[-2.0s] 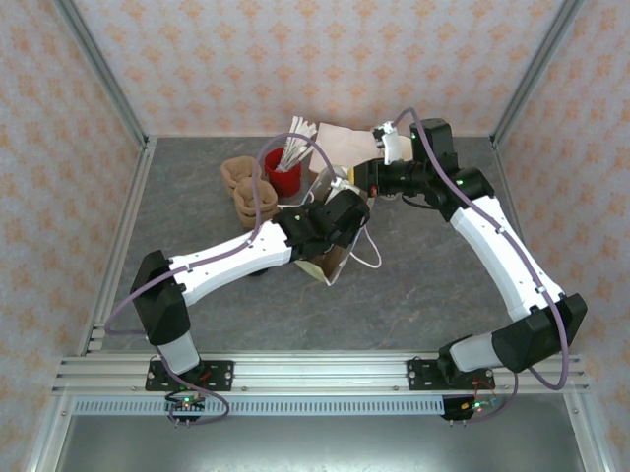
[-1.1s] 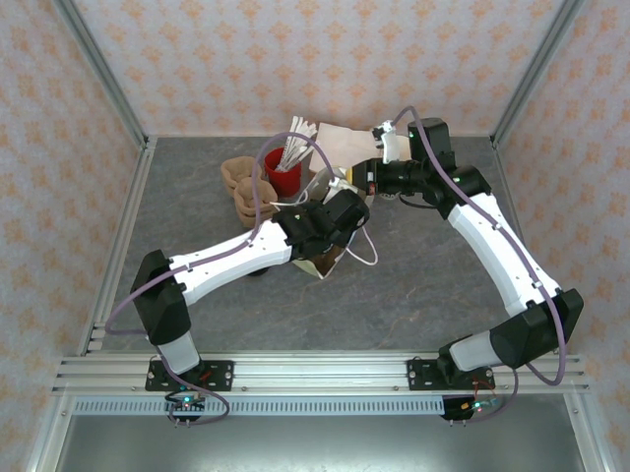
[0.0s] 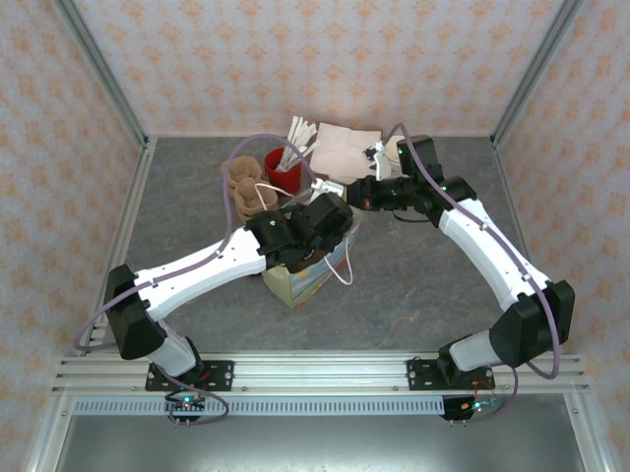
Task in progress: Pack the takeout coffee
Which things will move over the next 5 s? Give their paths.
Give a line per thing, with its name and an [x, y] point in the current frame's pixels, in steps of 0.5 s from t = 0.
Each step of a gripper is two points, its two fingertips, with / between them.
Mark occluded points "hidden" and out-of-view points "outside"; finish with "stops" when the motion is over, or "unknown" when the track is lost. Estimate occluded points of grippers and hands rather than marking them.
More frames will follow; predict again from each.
paper bag with white handles: [313, 246] [315, 247] [315, 249] [315, 250] [318, 250] [321, 258] stops
brown pulp cup carrier: [316, 248] [316, 253] [315, 252] [315, 252] [322, 257] [327, 266] stops
robot's left gripper: [311, 213]/[334, 222] [311, 224]/[334, 233] [297, 220]/[321, 228] [296, 220]/[320, 228] [299, 220]/[323, 228] [314, 228]/[337, 239] [318, 238]/[340, 250] [318, 242]/[339, 255] [318, 237]/[339, 249] stops
robot's right gripper: [342, 197]/[342, 197] [344, 196]/[344, 196] [344, 196]/[360, 196] [348, 212]/[368, 211] [357, 217]/[361, 216] [359, 224]/[362, 223] [355, 223]/[357, 222] [354, 223]/[356, 222] [357, 222]/[359, 221] stops

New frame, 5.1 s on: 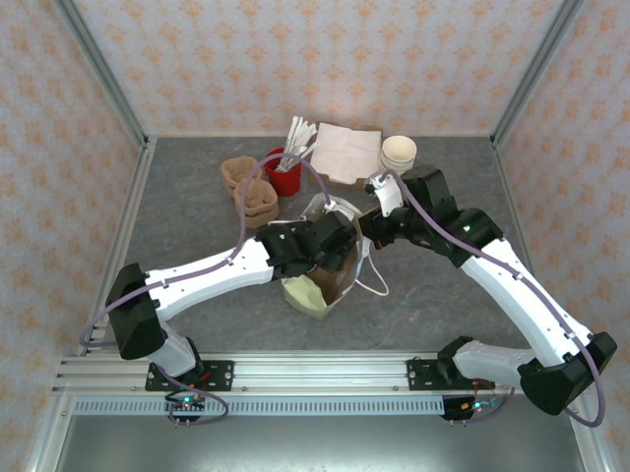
paper bag with white handles: [324, 258] [324, 258] [323, 259] [322, 259] [322, 258] [321, 258] [319, 258] [315, 259] stops
robot's left gripper: [319, 234]/[340, 247] [320, 236]/[341, 248] [318, 237]/[338, 250] [318, 240]/[338, 252] [317, 236]/[337, 248] [315, 237]/[335, 249] [317, 237]/[337, 248] [316, 235]/[336, 246] [311, 243]/[332, 251] stops
robot's right gripper: [359, 221]/[361, 220] [360, 221]/[361, 220] [359, 220]/[360, 219] [359, 220]/[360, 219] [359, 219]/[360, 218] [360, 221]/[361, 220] [363, 223]/[365, 222] [363, 222]/[374, 216] [380, 215]/[392, 211] stops

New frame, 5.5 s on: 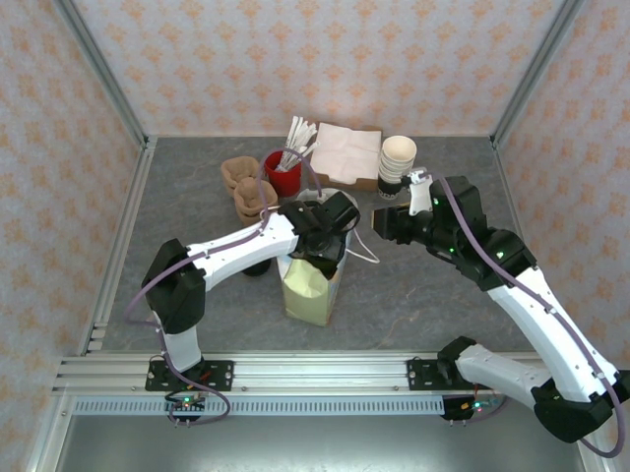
paper bag with white handles: [314, 258] [319, 255] [319, 255] [318, 254] [319, 253] [319, 252] [320, 251] [329, 250] [346, 249] stops
brown pulp cup carrier: [320, 267] [324, 263] [324, 263] [324, 262] [324, 262] [324, 262] [324, 261] [328, 260] [343, 260] [345, 262] [347, 263]
green coffee cup with black lid: hidden hidden [328, 248] [328, 246] [329, 244] [330, 243] [329, 242] [328, 242] [336, 236] [339, 239] [344, 244]
robot's left gripper: [311, 240]/[337, 248] [308, 233]/[343, 242] [305, 231]/[341, 240] [306, 229]/[341, 238] [300, 220]/[337, 227] [313, 191]/[350, 195] [277, 149]/[319, 148] [231, 151]/[274, 147] [232, 158]/[274, 154] [248, 163]/[289, 160] [248, 161]/[286, 154]
robot's right gripper: [375, 213]/[389, 210] [364, 214]/[384, 210] [353, 212]/[374, 209] [351, 213]/[371, 211] [360, 214]/[371, 213] [357, 206]/[371, 205] [348, 206]/[366, 204] [351, 203]/[352, 203] [355, 200]/[355, 200] [358, 197]/[358, 197] [362, 202]/[362, 202]

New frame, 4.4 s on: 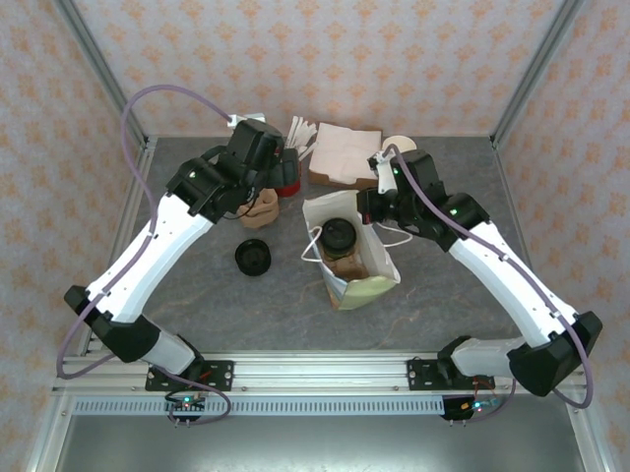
paper bag with white handles: [348, 251] [348, 253] [346, 251] [346, 251] [342, 251] [339, 251] [333, 247] stops
robot's left gripper: [245, 162]/[286, 159] [250, 162]/[288, 155] [240, 155]/[277, 148] [241, 171]/[277, 169] [257, 167]/[288, 165] [269, 165]/[295, 163] [282, 149]/[302, 149] [290, 148]/[305, 150] [293, 151]/[305, 152] [292, 148]/[297, 149] [284, 138]/[287, 138]
robot's right gripper: [359, 199]/[359, 199] [362, 200]/[362, 200] [350, 196]/[361, 202] [379, 187]/[403, 195] [387, 236]/[409, 243] [374, 248]/[393, 255] [368, 241]/[386, 249] stops

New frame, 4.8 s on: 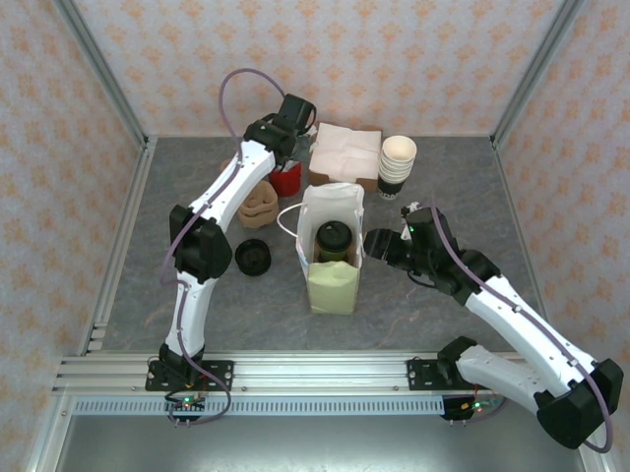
paper bag with white handles: [330, 248] [330, 248] [331, 249] [331, 249] [331, 249] [331, 249] [331, 249] [331, 249] [332, 249] [325, 247] [317, 245]
brown pulp cup carrier: [334, 260] [334, 260] [334, 260] [334, 260] [334, 260] [334, 260] [334, 260] [334, 260] [334, 260] [327, 258] [318, 256]
green coffee cup with black lid: [334, 242] [334, 242] [334, 242] [334, 242] [334, 242] [334, 242] [334, 242] [334, 242] [334, 242] [328, 240] [321, 239]
white wrapped straw: [295, 147] [281, 134] [267, 121] [268, 140] [293, 202] [310, 237] [314, 249] [317, 253] [317, 253] [310, 251] [302, 249]
white wrapped straw: [296, 147] [274, 145] [251, 143] [241, 143] stops
robot's left gripper: [289, 145]/[292, 146] [265, 103]/[269, 104] [254, 93]/[258, 94] [267, 129]/[272, 131] [295, 195]/[298, 198] [305, 221]/[318, 228] [267, 202]/[303, 215] [271, 215]/[312, 223] [285, 224]/[309, 225] [297, 222]/[298, 222] [292, 219]/[293, 219]
robot's right gripper: [367, 241]/[385, 247] [374, 235]/[394, 241] [379, 234]/[400, 239] [388, 227]/[411, 233] [403, 218]/[427, 227] [400, 216]/[424, 224] [399, 212]/[423, 220] [395, 211]/[419, 219] [393, 209]/[417, 217] [392, 209]/[416, 216] [389, 207]/[413, 214]

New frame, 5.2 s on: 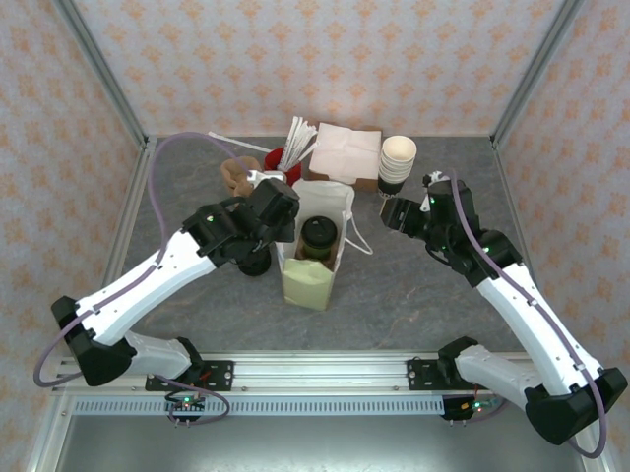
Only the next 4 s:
paper bag with white handles: [314, 244] [296, 240] [287, 238] stops
brown pulp cup carrier: [315, 256] [297, 252] [290, 251] stops
green coffee cup with black lid: [318, 238] [296, 234] [287, 232] stops
robot's left gripper: [281, 216]/[282, 216] [259, 218]/[260, 218] [240, 216]/[263, 214] [208, 209]/[238, 205] [188, 221]/[220, 215] [190, 221]/[223, 216] [192, 219]/[226, 216] [195, 218]/[229, 215] [199, 216]/[233, 214]
robot's right gripper: [388, 207]/[412, 214] [383, 201]/[407, 207] [373, 188]/[396, 193] [349, 165]/[372, 171] [335, 145]/[359, 150] [327, 153]/[349, 156] [334, 156]/[354, 160] stops

